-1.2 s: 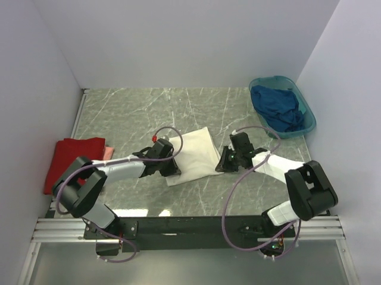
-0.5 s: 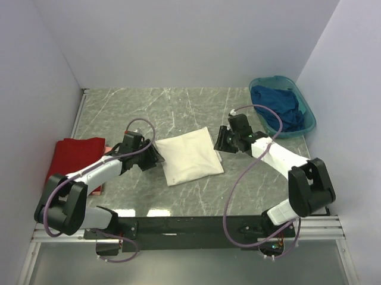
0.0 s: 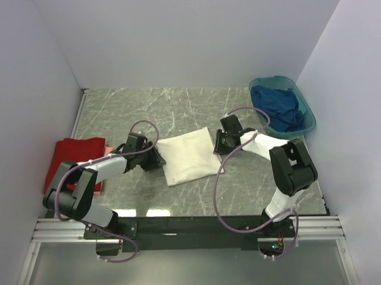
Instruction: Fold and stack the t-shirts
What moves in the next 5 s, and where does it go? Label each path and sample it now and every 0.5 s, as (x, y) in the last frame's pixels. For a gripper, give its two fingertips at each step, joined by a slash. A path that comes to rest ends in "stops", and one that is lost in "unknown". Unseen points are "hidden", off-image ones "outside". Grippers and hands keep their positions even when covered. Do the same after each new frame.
folded white t-shirt: (189, 156) (189, 156) (185, 155) (172, 150) (143, 142) (114, 133) (92, 127) (81, 126) (75, 121) (79, 140) (80, 156)
robot's left gripper: (158, 166)/(165, 162) (162, 163)/(167, 160) (167, 160)/(167, 160) (146, 141)/(146, 141) (107, 127)/(107, 127) (80, 116)/(80, 116) (73, 109)/(73, 109) (67, 106)/(67, 106) (58, 101)/(58, 101) (64, 132)/(64, 132) (65, 179)/(66, 164)
robot's right gripper: (215, 152)/(219, 153) (216, 153)/(216, 153) (213, 152)/(218, 153) (212, 140)/(219, 142) (212, 139)/(219, 141) (211, 141)/(218, 142) (212, 141)/(218, 143) (212, 141)/(219, 143) (212, 141)/(219, 143) (211, 142)/(217, 143) (204, 149)/(211, 149)

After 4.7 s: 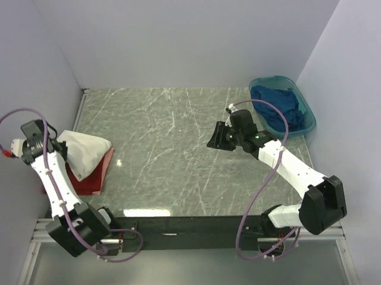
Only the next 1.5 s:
folded white t-shirt: (83, 152) (77, 160) (74, 162) (73, 162)
robot's left gripper: (64, 155)/(64, 155) (64, 180)/(67, 157) (94, 156)/(104, 136) (153, 155)/(170, 144)
robot's right gripper: (208, 145)/(214, 146) (203, 153)/(209, 154) (203, 154)/(210, 155) (209, 149)/(216, 149)

